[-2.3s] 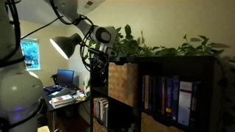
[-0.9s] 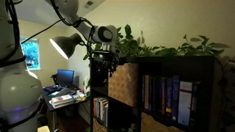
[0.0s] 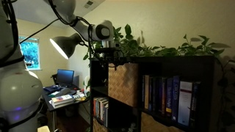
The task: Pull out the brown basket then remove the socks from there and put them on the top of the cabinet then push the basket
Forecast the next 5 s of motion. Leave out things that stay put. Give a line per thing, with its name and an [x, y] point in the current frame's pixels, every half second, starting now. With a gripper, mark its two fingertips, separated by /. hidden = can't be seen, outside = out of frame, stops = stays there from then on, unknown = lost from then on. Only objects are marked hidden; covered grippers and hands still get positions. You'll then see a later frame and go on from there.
gripper: [116, 70]/[105, 70] [120, 62]/[111, 65] [121, 63]/[112, 66] [121, 65]/[112, 68] [121, 65]/[112, 69] [120, 66]/[110, 69] [118, 66]/[108, 68] [116, 67]/[105, 68] [115, 67]/[104, 69] [115, 67]/[104, 68] [119, 64]/[108, 67]

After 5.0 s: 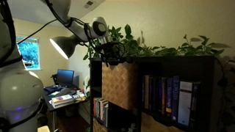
grey rolled sock: hidden hidden hidden hidden hidden hidden hidden [131, 53] [137, 51] stops
gripper: [119, 64]/[108, 67] [125, 60]/[116, 63] [130, 63]/[121, 66] [131, 65]/[122, 67] [130, 67]/[125, 69] [128, 67]/[126, 67] [128, 59]/[126, 60] [132, 50]/[130, 51] [138, 49]/[136, 50] [140, 52]/[138, 53] [142, 47]/[135, 51]

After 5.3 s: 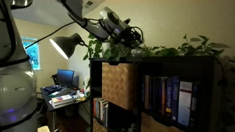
orange and grey patterned sock: hidden hidden hidden hidden hidden hidden hidden hidden [124, 63] [126, 56] [129, 50]
gripper: [142, 43]/[133, 48] [136, 44]/[128, 49] [130, 48]/[121, 53] [131, 60]/[122, 62] [130, 69]/[121, 69] [130, 73]/[121, 73] [128, 77]/[122, 77] [127, 74]/[124, 74] [127, 64]/[124, 65] [130, 56]/[127, 57] [135, 48]/[132, 49]

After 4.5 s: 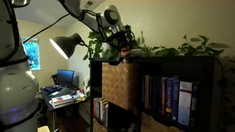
grey rolled sock: [137, 53] [137, 53] [140, 52] [143, 52] [148, 52] stops
orange and grey patterned sock: [126, 56] [129, 50] [132, 48] [134, 49] [136, 51] [137, 53] stops
gripper: [130, 56]/[127, 57] [135, 48]/[132, 50] [138, 44]/[135, 45] [140, 45]/[137, 46] [142, 49]/[140, 50] [145, 49]/[139, 51] [145, 46]/[138, 49] [139, 44]/[132, 47] [133, 44]/[126, 47] [127, 49]/[119, 51] [117, 55]/[113, 56]

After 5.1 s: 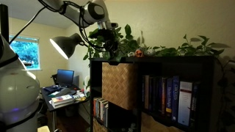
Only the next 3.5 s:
gripper: [116, 56]/[112, 56] [109, 62]/[109, 62] [110, 68]/[110, 68] [113, 71]/[113, 71] [116, 71]/[116, 71] [119, 71]/[118, 71] [119, 71]/[118, 71] [118, 72]/[116, 72]

